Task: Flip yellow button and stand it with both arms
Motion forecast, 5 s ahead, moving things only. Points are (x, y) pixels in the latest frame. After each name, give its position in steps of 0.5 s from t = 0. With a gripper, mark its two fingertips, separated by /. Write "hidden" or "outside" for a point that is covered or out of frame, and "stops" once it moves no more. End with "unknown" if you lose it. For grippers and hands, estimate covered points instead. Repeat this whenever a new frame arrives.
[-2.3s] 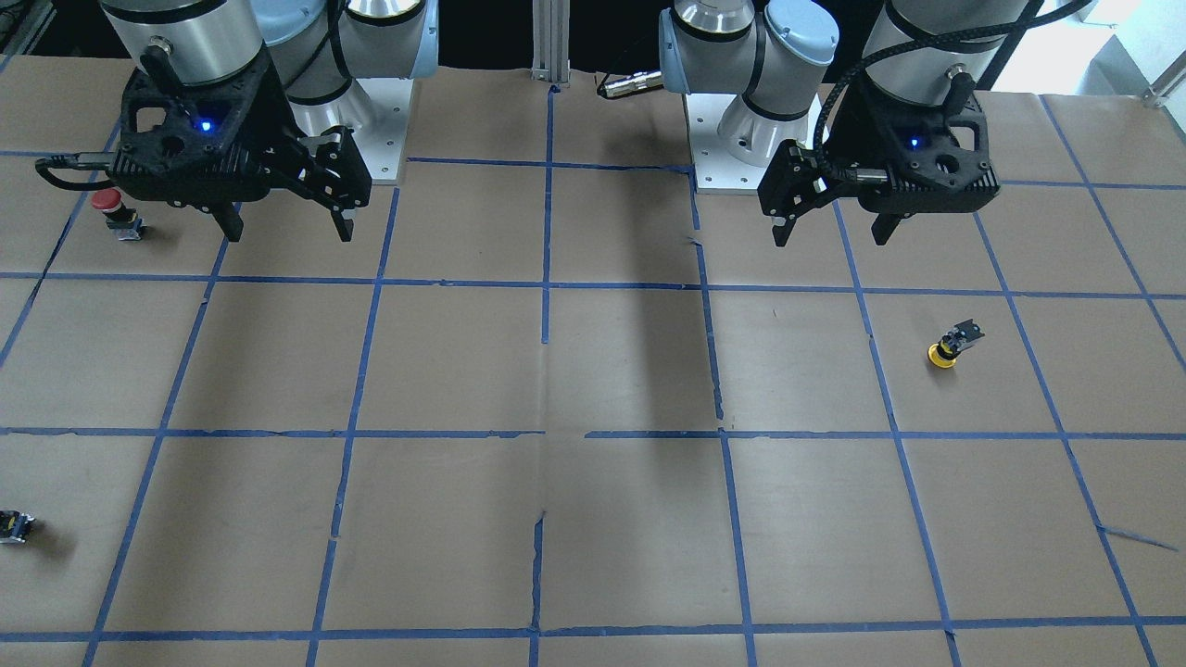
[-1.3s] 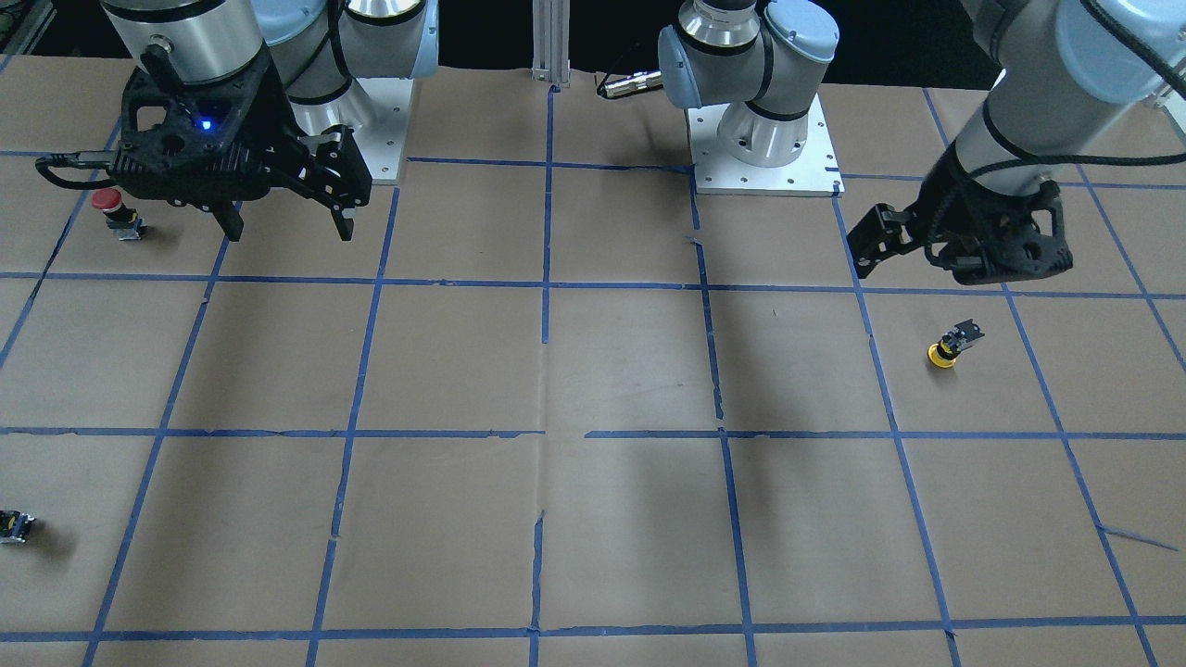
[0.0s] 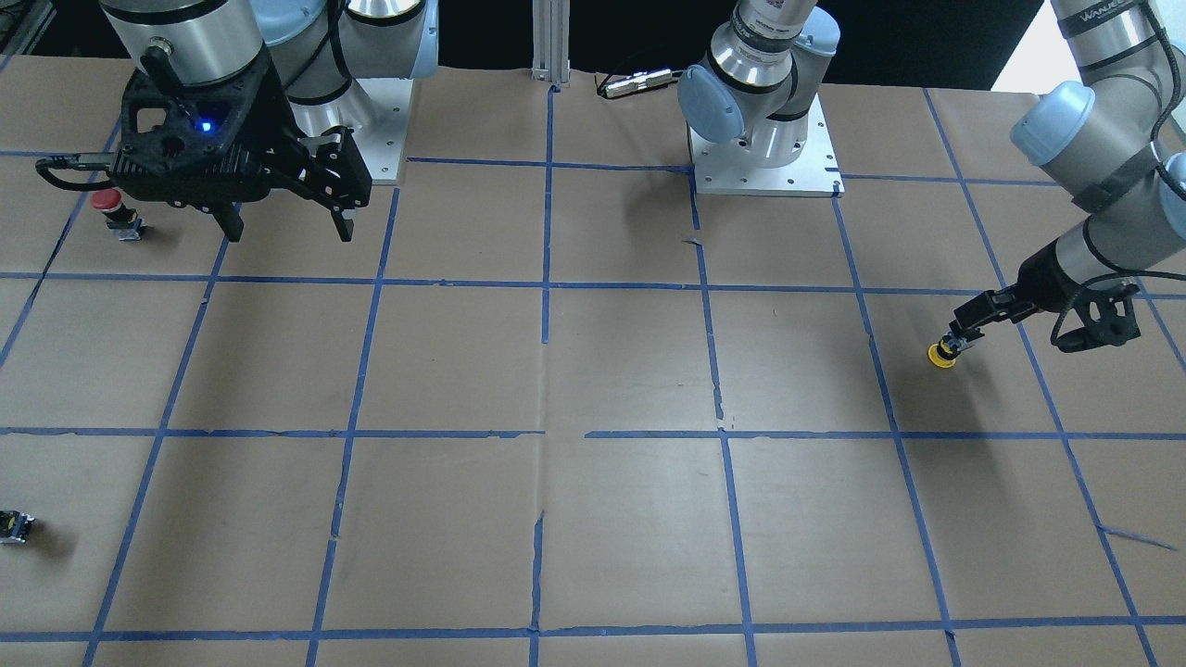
yellow push button: (954, 345) (954, 345) (958, 347) (963, 350) (939, 350) (860, 343) (778, 317) (653, 231) (533, 145) (523, 132) (514, 120)
robot's left gripper: (996, 322)/(945, 334) (976, 330)/(931, 342) (973, 335)/(932, 347) (974, 341)/(945, 348) (987, 358)/(962, 361) (903, 352)/(878, 347) (762, 301)/(743, 283) (626, 222)/(615, 191) (544, 151)/(539, 112) (527, 132)/(527, 90) (525, 127)/(525, 85)
robot's right gripper: (345, 234)/(244, 234) (345, 233)/(244, 234) (345, 233)/(244, 233) (345, 233)/(245, 233) (345, 233)/(245, 234) (341, 235)/(240, 236) (336, 237)/(235, 236) (324, 242)/(230, 246) (361, 207)/(303, 222) (393, 173)/(386, 201) (430, 103)/(435, 130)

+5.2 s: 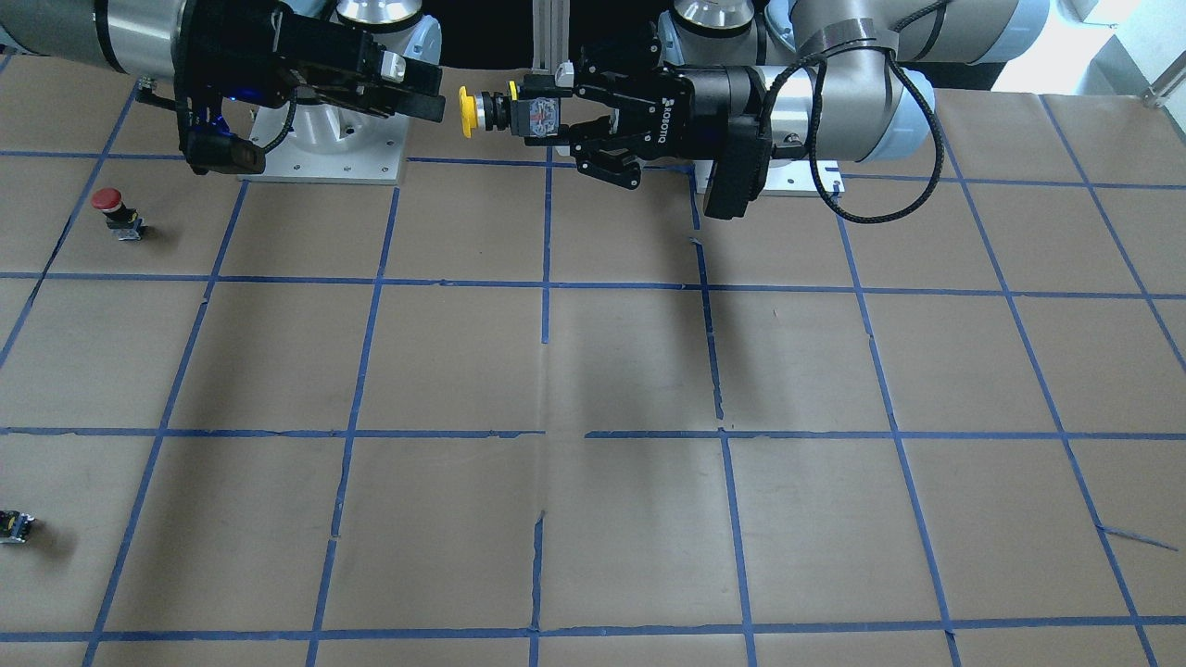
yellow push button: (510, 115) (508, 112) (508, 110) (508, 109) (508, 108) (504, 113) (422, 141) (298, 180) (185, 225) (86, 276) (32, 309)
robot's left gripper: (524, 128)/(524, 85) (522, 126)/(523, 83) (522, 125)/(522, 82) (522, 124)/(522, 82) (521, 119)/(521, 74) (534, 140)/(537, 40) (539, 134)/(537, 34) (568, 196)/(542, 111) (653, 278)/(598, 229) (763, 285)/(690, 269) (849, 247)/(767, 248)
robot's right gripper: (441, 85)/(445, 109) (457, 78)/(458, 98) (461, 80)/(461, 98) (474, 86)/(473, 95) (474, 88)/(473, 97) (468, 90)/(466, 98) (379, 114)/(377, 121) (249, 159)/(240, 154) (186, 214)/(167, 204) (86, 274)/(60, 263) (3, 314)/outside

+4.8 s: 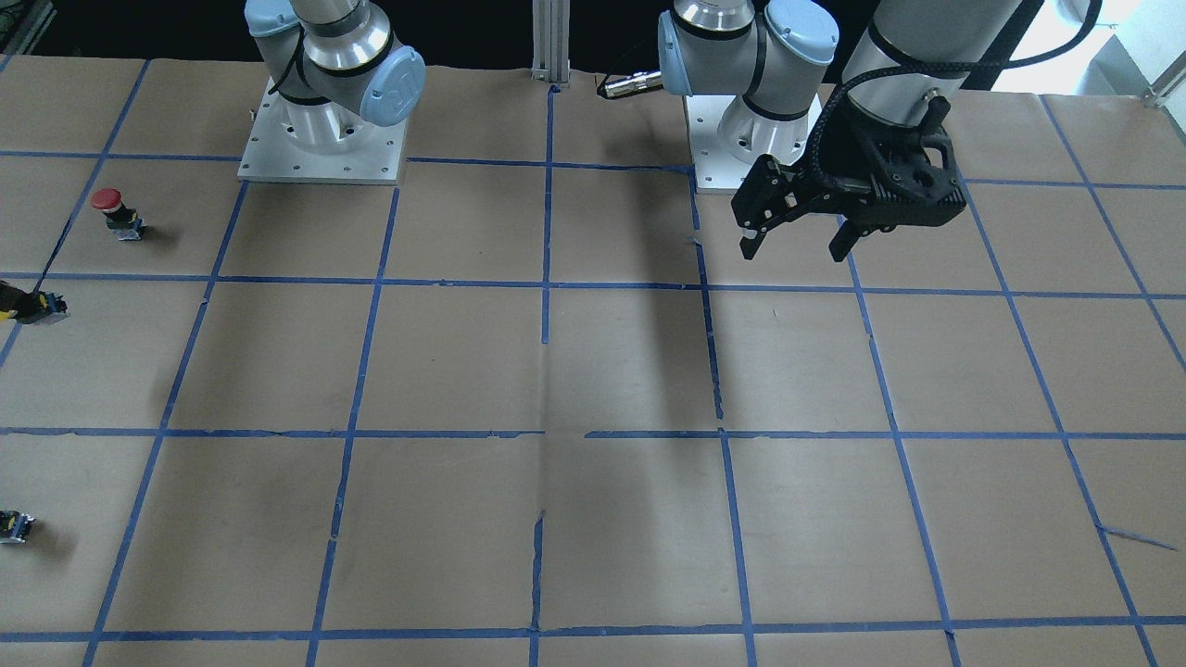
yellow push button: (30, 306) (34, 313) (39, 321) (44, 329) (52, 329) (56, 334) (60, 343) (65, 343) stops
robot's left gripper: (824, 258)/(744, 254) (847, 246)/(764, 247) (850, 242)/(765, 244) stops
robot's right gripper: (28, 301)/outside outside (50, 332)/(24, 316) (48, 328)/(27, 308) (51, 327)/(36, 304) (58, 333)/(44, 310) (60, 342)/(47, 319) (61, 343)/(48, 320) (59, 345)/(46, 320) (55, 349)/(34, 313) (16, 334)/outside

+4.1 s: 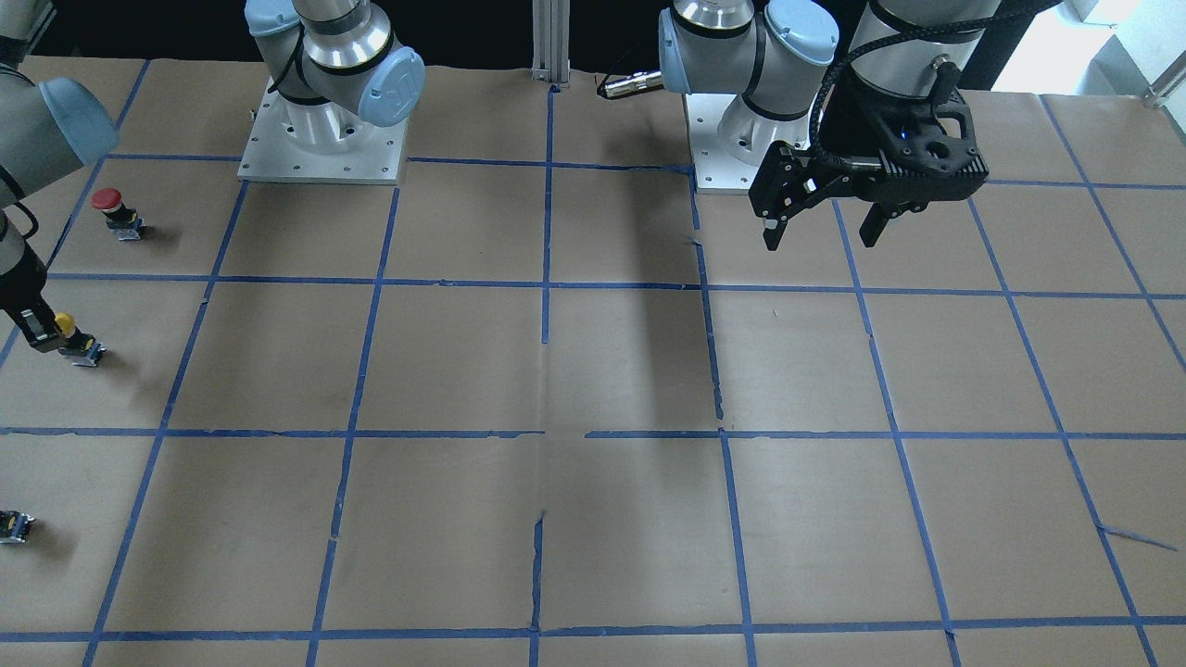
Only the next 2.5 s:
robot's right gripper: (59, 345)/(45, 319) (49, 349)/(29, 312) (13, 330)/outside (60, 317)/(11, 274) (246, 290)/(177, 264) (331, 262)/(254, 247)

